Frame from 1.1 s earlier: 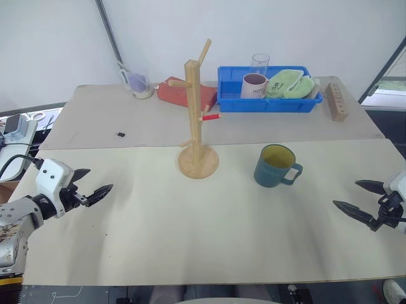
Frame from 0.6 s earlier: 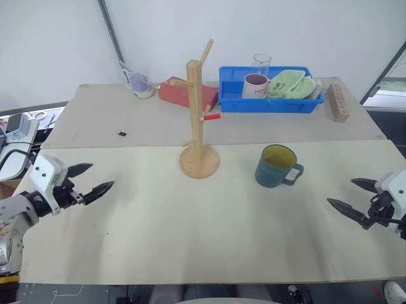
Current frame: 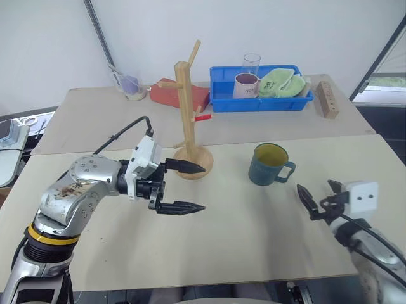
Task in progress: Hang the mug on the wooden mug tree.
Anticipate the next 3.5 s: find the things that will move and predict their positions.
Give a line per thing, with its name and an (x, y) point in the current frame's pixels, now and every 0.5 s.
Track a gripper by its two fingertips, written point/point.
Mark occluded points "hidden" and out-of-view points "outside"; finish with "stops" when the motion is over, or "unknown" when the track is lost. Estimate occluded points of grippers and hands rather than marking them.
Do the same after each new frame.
teal mug with yellow interior: (270, 165) (270, 165) (270, 165) (271, 166) (275, 172) (249, 154) (224, 136) (216, 136)
left gripper: (206, 170)/(206, 208) (210, 178)/(208, 216) (213, 180)/(210, 218) (214, 177)/(212, 215) (214, 174)/(214, 210) (192, 155)/(198, 188) (169, 137)/(182, 167) (168, 121)/(186, 149)
right gripper: (328, 181)/(298, 184) (312, 173)/(287, 176) (301, 168)/(282, 170) (291, 173)/(279, 177) (291, 177)/(285, 179) (258, 143)/(255, 147) (226, 108)/(225, 114) (216, 109)/(215, 115)

